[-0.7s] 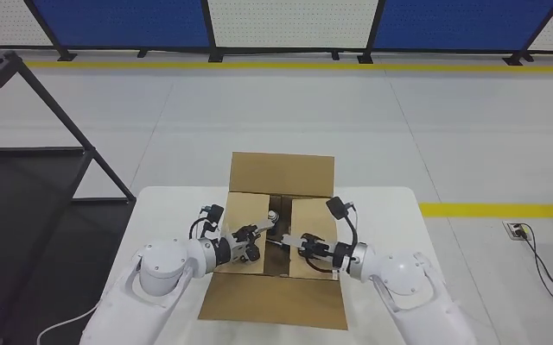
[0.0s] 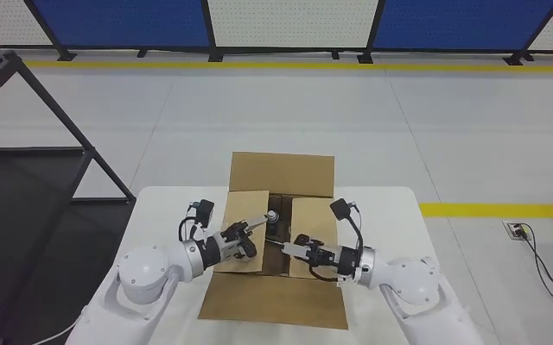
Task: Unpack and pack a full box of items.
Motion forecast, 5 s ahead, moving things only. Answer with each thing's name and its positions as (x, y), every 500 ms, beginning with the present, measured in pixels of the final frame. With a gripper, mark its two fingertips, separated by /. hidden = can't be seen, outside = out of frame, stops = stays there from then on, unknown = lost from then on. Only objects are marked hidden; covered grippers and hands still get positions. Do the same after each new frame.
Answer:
brown cardboard box: (277, 241) (278, 239) (278, 238) (278, 236) (278, 234) (278, 233) (279, 231) (279, 230) stops
robot's left gripper: (251, 247)/(265, 215) (226, 238)/(221, 206) (191, 248)/(176, 217) (183, 242)/(165, 210) (142, 216)/(104, 182) (136, 220)/(95, 187) (136, 226)/(93, 193) (143, 239)/(105, 207) (143, 239)/(105, 207) (143, 225)/(109, 193) (169, 200)/(153, 166)
robot's right gripper: (283, 246)/(295, 244) (317, 303)/(304, 273) (335, 325)/(323, 288) (349, 321)/(332, 287) outside/(360, 321) outside/(335, 340) (333, 342)/(315, 302) (318, 270)/(305, 253) (316, 263)/(305, 251) (312, 249)/(303, 244) (310, 242)/(304, 244)

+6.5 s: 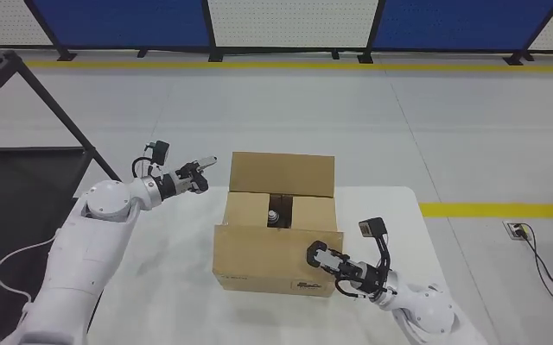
brown cardboard box: (279, 227) (279, 227) (279, 227) (279, 227) (279, 233) (279, 240) stops
robot's left gripper: (204, 182)/(215, 157) (208, 184)/(218, 157) (219, 179)/(233, 156) (224, 177)/(238, 153) (228, 176)/(238, 155) (233, 178)/(242, 163) (243, 186)/(248, 172) (247, 197)/(253, 185) (248, 199)/(254, 188) (246, 199)/(252, 188) (237, 185)/(235, 171)
robot's right gripper: (318, 254)/(309, 249) (316, 252)/(307, 249) (324, 256)/(314, 252) (325, 258)/(316, 254) (318, 254)/(311, 252) (316, 252)/(309, 251) (312, 221)/(308, 234) (317, 212)/(315, 230) (321, 207)/(321, 228) stops

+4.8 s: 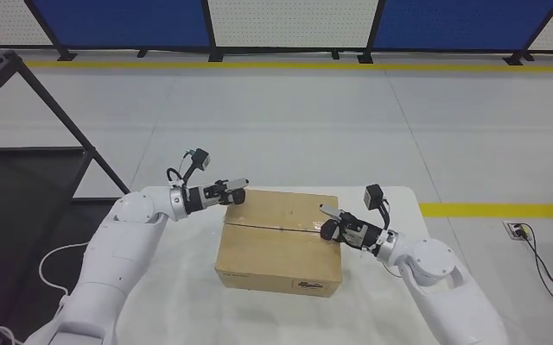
clear tape strip: (180, 257) (180, 257) (180, 257) (180, 257) (180, 257) (180, 257) (180, 257) (180, 257) (180, 256) (184, 250) (189, 240)
robot's left gripper: (243, 193)/(246, 181) (221, 171)/(205, 154) (212, 166)/(186, 147) (211, 176)/(187, 159) (194, 208)/(167, 192) (204, 241)/(191, 221) (208, 260)/(194, 239) (201, 272)/(179, 245) (197, 257)/(170, 233) (188, 243)/(155, 226) (196, 233)/(167, 213)

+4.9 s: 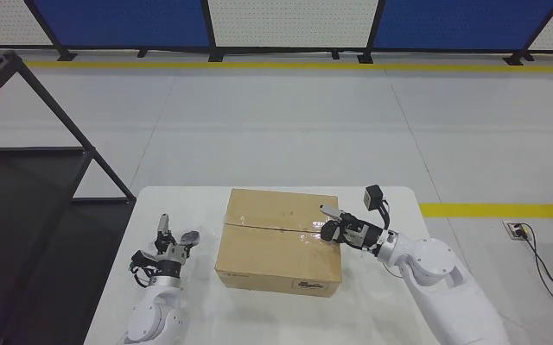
clear tape strip: (188, 241) (192, 236) (188, 231) (180, 227) (177, 223) (180, 218) (188, 215) (201, 212) (212, 211) (219, 212) (226, 212)
robot's left gripper: (193, 234)/(162, 215) (197, 229)/(168, 210) (192, 223)/(157, 208) (176, 217)/(135, 206) (172, 210)/(126, 199) (175, 202)/(128, 193) (188, 198)/(141, 188) (204, 197)/(160, 185) (219, 195)/(176, 183) (228, 195)/(186, 181) (237, 195)/(198, 180)

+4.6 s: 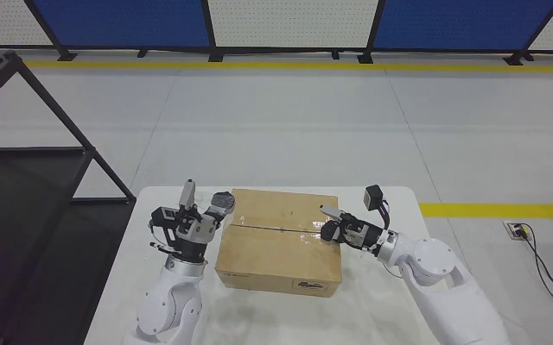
clear tape strip: (220, 212) (227, 212) (234, 212) (241, 212) (248, 212) (253, 213) (257, 213) (260, 213) (266, 214) (268, 214) (271, 213)
robot's left gripper: (228, 195)/(187, 181) (239, 195)/(201, 179) (250, 196)/(215, 178) (256, 197)/(224, 177) (263, 198)/(234, 178) (268, 200)/(240, 179) (269, 201)/(242, 180) (273, 202)/(247, 180) (280, 204)/(255, 182) (281, 202)/(257, 180) (288, 199)/(267, 175)
robot's right gripper: (322, 204)/(323, 230) (322, 204)/(323, 230) (322, 204)/(323, 230) (322, 204)/(323, 230) (322, 204)/(323, 230) (322, 204)/(323, 230) (330, 204)/(328, 230) (333, 204)/(330, 230) (333, 206)/(331, 231) stops

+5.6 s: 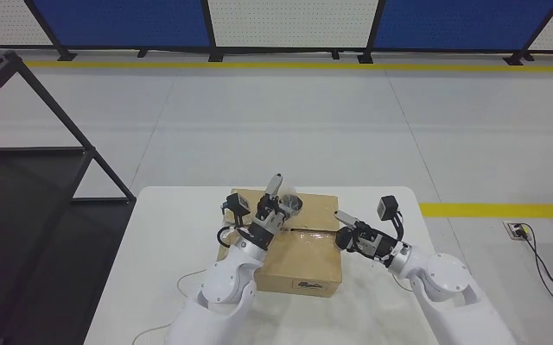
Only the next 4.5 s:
clear tape strip: (275, 213) (272, 226) (273, 245) (274, 251) stops
robot's left gripper: (295, 199)/(277, 175) (295, 198)/(277, 174) (297, 198)/(279, 174) (290, 194)/(267, 173) (236, 203)/(198, 193) (196, 238)/(165, 221) (193, 233)/(159, 213) (201, 220)/(175, 184) (217, 222)/(200, 186) (232, 224)/(223, 187)

